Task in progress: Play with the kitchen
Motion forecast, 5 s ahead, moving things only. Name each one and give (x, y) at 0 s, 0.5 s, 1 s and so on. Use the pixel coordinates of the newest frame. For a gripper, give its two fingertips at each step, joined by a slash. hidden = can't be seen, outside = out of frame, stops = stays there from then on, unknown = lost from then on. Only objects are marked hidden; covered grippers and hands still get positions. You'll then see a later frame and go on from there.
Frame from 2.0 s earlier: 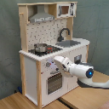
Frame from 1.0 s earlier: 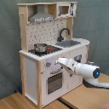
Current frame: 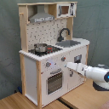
gripper: (65, 66)/(70, 69) (66, 68)/(72, 69) (66, 68)/(72, 68) (67, 67)/(73, 65) (68, 65)/(75, 62) (71, 63)/(77, 60) (71, 62)/(77, 59) (69, 62)/(75, 59) (67, 62)/(72, 58) (64, 61)/(69, 58) (61, 60)/(67, 58)

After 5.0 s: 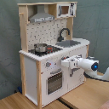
gripper: (61, 60)/(67, 58) (62, 60)/(64, 58) (63, 59)/(63, 59) (63, 59)/(63, 59) (63, 59)/(63, 59) (63, 59)/(63, 59) (63, 59)/(63, 59) (63, 59)/(63, 59) (63, 59)/(63, 59) (63, 59)/(63, 59) (62, 56)/(64, 63)

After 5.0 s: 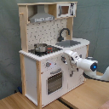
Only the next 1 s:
gripper: (62, 56)/(64, 63) (63, 57)/(65, 64) (66, 57)/(68, 64)

